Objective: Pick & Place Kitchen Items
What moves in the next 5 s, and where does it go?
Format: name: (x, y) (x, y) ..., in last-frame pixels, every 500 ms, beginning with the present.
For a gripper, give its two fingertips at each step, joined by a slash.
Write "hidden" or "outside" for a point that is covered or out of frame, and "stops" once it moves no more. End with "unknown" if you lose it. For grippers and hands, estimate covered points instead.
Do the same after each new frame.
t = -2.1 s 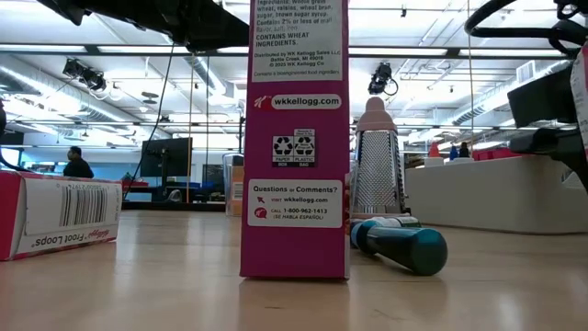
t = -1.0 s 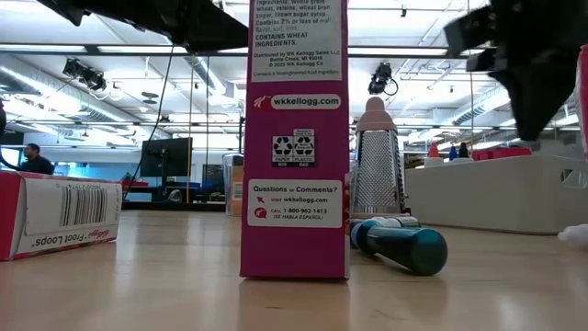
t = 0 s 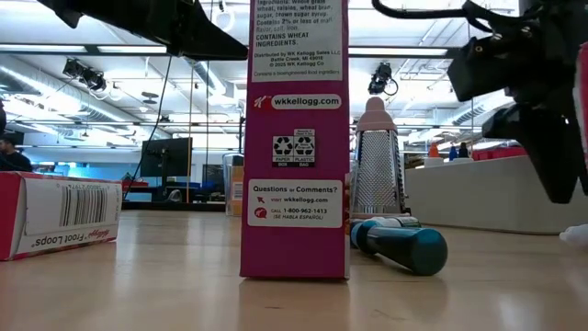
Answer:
red Froot Loops pouch: (584, 120) (561, 120) (508, 225) (496, 252) stops
bottle with translucent white cap: (577, 235) (577, 235) hidden hidden hidden (484, 127) (507, 154) hidden hidden hidden hidden
robot's left gripper: (247, 55)/(247, 52) (244, 61)/(245, 59) (248, 49)/(250, 46) (248, 48)/(250, 44) (248, 48)/(250, 44) (248, 48)/(250, 44) (249, 46)/(251, 42) stops
robot's right gripper: outside/(557, 200) (568, 198)/(527, 210) (568, 215)/(531, 221) outside/(576, 243) (575, 237)/(565, 237) (460, 123)/(459, 128) (502, 168)/(504, 167) (501, 185)/(507, 183) (407, 95)/(406, 108) (401, 145)/(382, 162) (414, 228)/(392, 230)

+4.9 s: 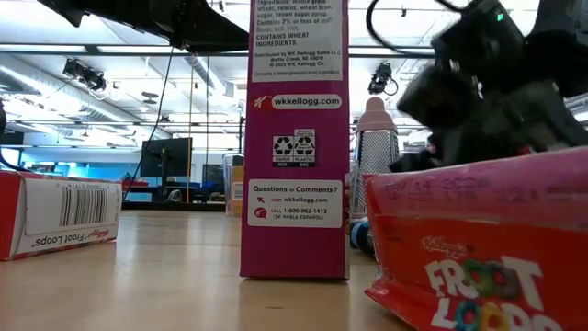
small white bottle: (369, 227) (362, 226) (362, 226) (362, 226) (362, 226) (362, 226) (362, 226) (362, 226) (360, 204) (357, 182) (414, 167)
robot's right gripper: (408, 212)/(385, 216) (400, 232)/(386, 230) (390, 166)/(384, 170) (457, 139)/(456, 140) (487, 168)/(488, 167) (412, 82)/(408, 91) (372, 120)/(359, 133) (355, 206)/(338, 212) (361, 230)/(347, 229) (347, 214)/(343, 215) (402, 128)/(400, 131)

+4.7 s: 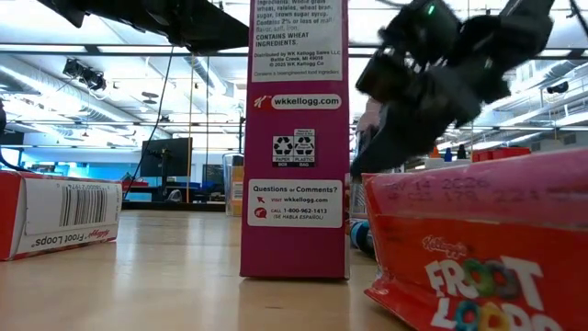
small white bottle: (356, 173) (452, 163) (486, 161) hidden hidden hidden hidden hidden hidden hidden hidden
robot's left gripper: (252, 41)/(250, 33) (252, 40)/(250, 33) (252, 40)/(250, 33) (249, 44)/(243, 33) (249, 47)/(244, 35) (248, 49)/(245, 34) (248, 49)/(244, 35) (248, 49)/(245, 35) (250, 156)/(254, 144) (263, 201)/(267, 199) (243, 237)/(247, 242)
robot's right gripper: (348, 177)/(344, 181) (463, 139)/(462, 142) (487, 156)/(488, 157) (427, 108)/(429, 121) (378, 67)/(361, 89) (361, 178)/(338, 197) (358, 227)/(337, 236) (322, 214)/(310, 213) (306, 204)/(299, 203) (308, 208)/(301, 206) (311, 214)/(304, 211)

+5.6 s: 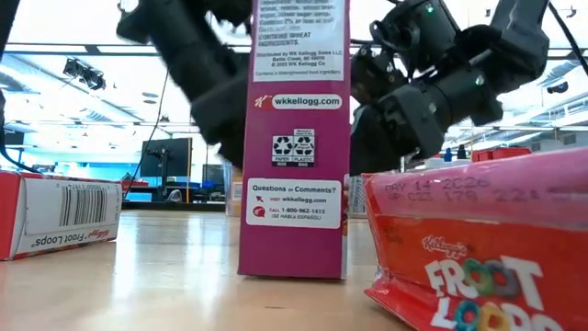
dark bottle with white cap: hidden hidden hidden hidden hidden hidden (354, 2) (447, 90) (493, 147) hidden hidden
robot's left gripper: (280, 206)/(282, 208) (328, 62)/(331, 61) outside outside outside outside outside (347, 28)/(358, 24) stops
robot's right gripper: (305, 175)/(298, 177) (399, 93)/(387, 106) (363, 4)/(355, 26) outside/(343, 8) outside outside (367, 15)/(369, 18) (430, 97)/(431, 97) (493, 171)/(494, 173) (487, 180)/(487, 180) (438, 60)/(434, 73)

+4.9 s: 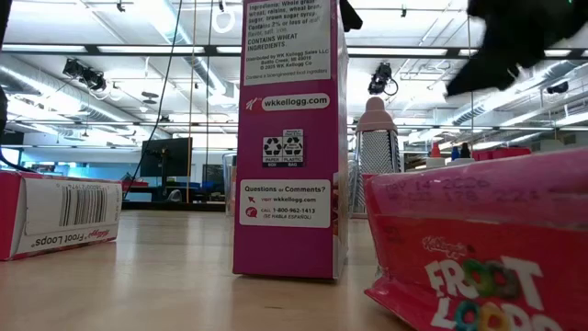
robot's left gripper: (347, 28)/(358, 25) outside (226, 31)/(230, 24) (219, 21)/(223, 17) (216, 31)/(219, 28) (213, 42)/(216, 40) stops
robot's right gripper: (448, 94)/(447, 103) outside (375, 19)/(364, 45) (423, 131)/(384, 144) (435, 220)/(370, 209) (450, 264)/(375, 246) (436, 262)/(409, 257) (454, 189)/(440, 185) (530, 127)/(524, 125) (539, 167)/(529, 161) (434, 107)/(433, 113)

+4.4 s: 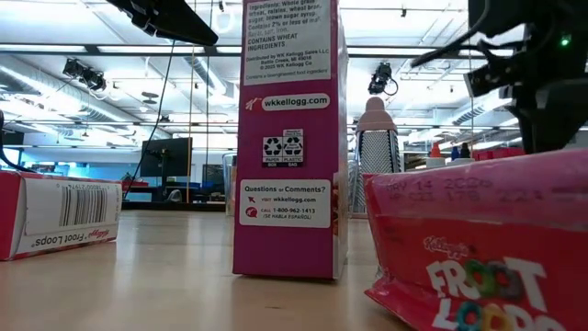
purple cereal box: (293, 135) (293, 135) (293, 135) (292, 135) (291, 136) (294, 135) (305, 139) (375, 115) (571, 23) hidden hidden
robot's left gripper: (213, 42)/(217, 39) (214, 41)/(217, 39) (214, 41)/(217, 38) (216, 39)/(219, 33) (216, 40)/(219, 33) (215, 40)/(219, 33) (215, 40)/(219, 34) (215, 40)/(219, 34) (214, 40)/(218, 36) (216, 33)/(221, 29) (220, 21)/(226, 16)
robot's right gripper: (541, 165)/(532, 159) (467, 125)/(463, 126) outside/(328, 18) outside (368, 40)/(274, 57) (358, 43)/(284, 55) (319, 61)/(291, 66) (366, 62)/(354, 69) (549, 2)/(535, 21) outside outside

